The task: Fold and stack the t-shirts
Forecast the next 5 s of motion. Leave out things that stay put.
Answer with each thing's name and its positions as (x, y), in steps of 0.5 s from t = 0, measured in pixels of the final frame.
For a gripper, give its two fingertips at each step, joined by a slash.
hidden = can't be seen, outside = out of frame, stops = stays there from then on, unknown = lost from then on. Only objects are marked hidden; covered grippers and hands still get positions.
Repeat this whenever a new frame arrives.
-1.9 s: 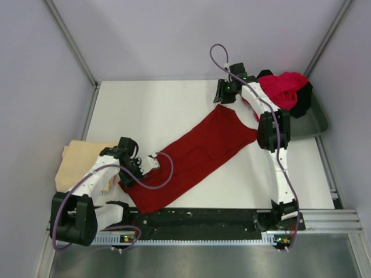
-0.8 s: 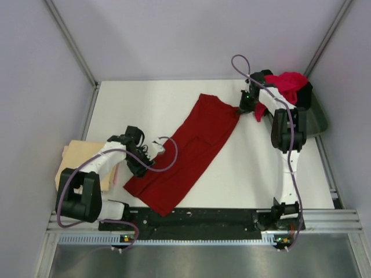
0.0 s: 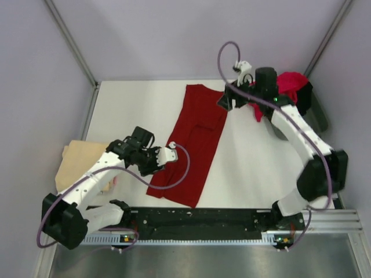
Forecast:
dark red t-shirt: (193, 145) (193, 145) (195, 145) (198, 146) (200, 147) (201, 138) (201, 131) (201, 130) (201, 129) (202, 128) (202, 131)
robot's left gripper: (154, 166)/(155, 174) (151, 182)/(150, 192) (156, 188)/(153, 199) (170, 200)/(164, 211) (168, 202)/(168, 202) (177, 159)/(177, 159) (181, 131)/(181, 131) (182, 128)/(182, 128) (167, 104)/(173, 109) (173, 144)/(175, 160) (175, 155)/(175, 155)
robot's right gripper: (217, 103)/(227, 97) (200, 209)/(194, 192) (193, 206)/(193, 205) (215, 205)/(214, 205) (215, 204)/(215, 204) (217, 165)/(217, 165) (220, 137)/(220, 136) (221, 134)/(222, 132) (228, 123)/(232, 118) (214, 165)/(214, 153) (215, 164)/(214, 164)

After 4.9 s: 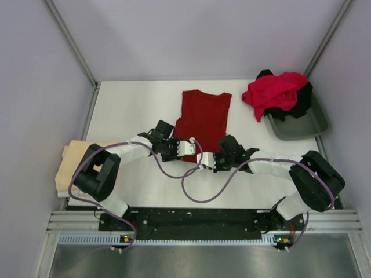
dark red t-shirt: (203, 127) (199, 146) (196, 160) (199, 154) stops
robot's left gripper: (176, 151)/(176, 159) (169, 164)/(169, 164) (166, 153)/(166, 153) (181, 126)/(181, 126) (178, 115)/(183, 122) (175, 136)/(175, 136) (172, 156)/(172, 157) (169, 148)/(172, 150) (172, 163)/(175, 165) (165, 142)/(175, 145) (177, 148)/(182, 147)
robot's right gripper: (215, 165)/(215, 163) (216, 177)/(216, 177) (221, 166)/(221, 165) (227, 143)/(227, 143) (232, 141)/(235, 139) (220, 143)/(222, 142) (221, 150)/(222, 150) (221, 142)/(224, 142) (214, 173)/(214, 172) (216, 161)/(222, 160) (223, 159)/(230, 159)

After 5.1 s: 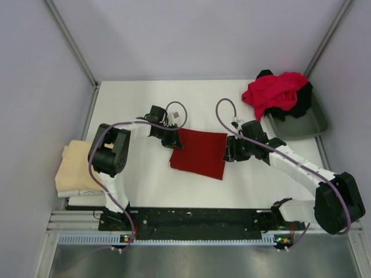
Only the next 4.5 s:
dark red t-shirt: (199, 153) (171, 158) (137, 164) (114, 165) (101, 162) (91, 162) (87, 162) stops
robot's left gripper: (183, 149)/(183, 149) (156, 149)/(156, 149) (121, 155)/(121, 155) (99, 147)/(99, 147) (81, 146)/(81, 146) (63, 153)/(63, 153) (49, 141)/(70, 148) (134, 128)/(149, 141) (149, 141)/(163, 152) (144, 138)/(160, 146)
robot's right gripper: (224, 159)/(231, 158) (222, 158)/(239, 155) (223, 158)/(241, 155) (225, 161)/(243, 156) (227, 161)/(244, 156) (227, 161)/(244, 156) (227, 161)/(245, 156) (239, 149)/(258, 147) (254, 148)/(275, 148) (257, 142)/(278, 144)

